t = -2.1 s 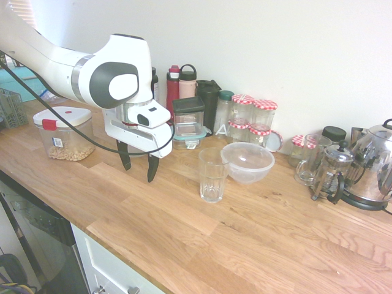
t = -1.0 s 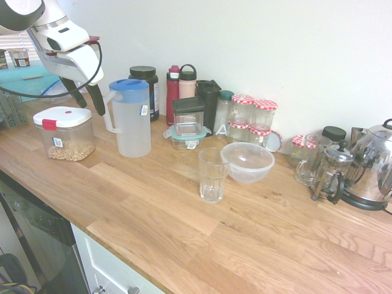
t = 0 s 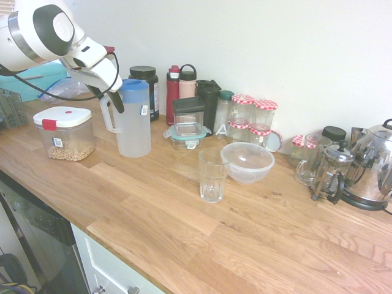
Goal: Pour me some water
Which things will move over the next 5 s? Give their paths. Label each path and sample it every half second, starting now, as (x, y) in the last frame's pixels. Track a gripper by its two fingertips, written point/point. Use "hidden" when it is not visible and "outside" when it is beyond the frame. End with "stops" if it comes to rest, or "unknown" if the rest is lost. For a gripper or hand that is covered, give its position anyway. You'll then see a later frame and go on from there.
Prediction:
translucent pitcher with blue lid: (130, 118) (130, 118) (130, 118) (116, 103) (115, 118) (128, 144) (181, 158) (227, 162) (246, 166) (262, 173) (273, 175)
gripper: (122, 109)/(109, 104) (120, 110)/(112, 107) (115, 109)/(114, 109) (102, 91)/(101, 91) (104, 97)/(101, 97) (134, 134)/(130, 134) (199, 141)/(195, 142) (260, 129)/(257, 131) (263, 134)/(261, 135) (269, 133)/(267, 135) (275, 132)/(273, 133)

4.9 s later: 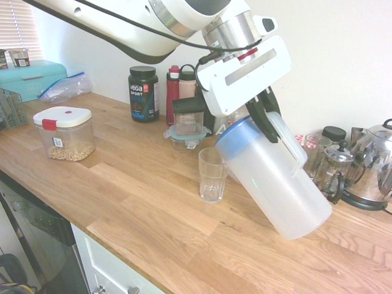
translucent pitcher with blue lid: (273, 175) (269, 173) (269, 174) (270, 146) (270, 132) (255, 141) (222, 108) (164, 76) (134, 87) (132, 108) (132, 120)
gripper: (276, 132)/(274, 134) (268, 130)/(267, 132) (267, 131)/(266, 133) (280, 107)/(278, 109) (315, 108)/(311, 110) (293, 136)/(288, 136) (226, 96)/(223, 96) (144, 59)/(142, 60) (123, 75)/(121, 76) (127, 103)/(125, 103) (124, 112)/(123, 112)

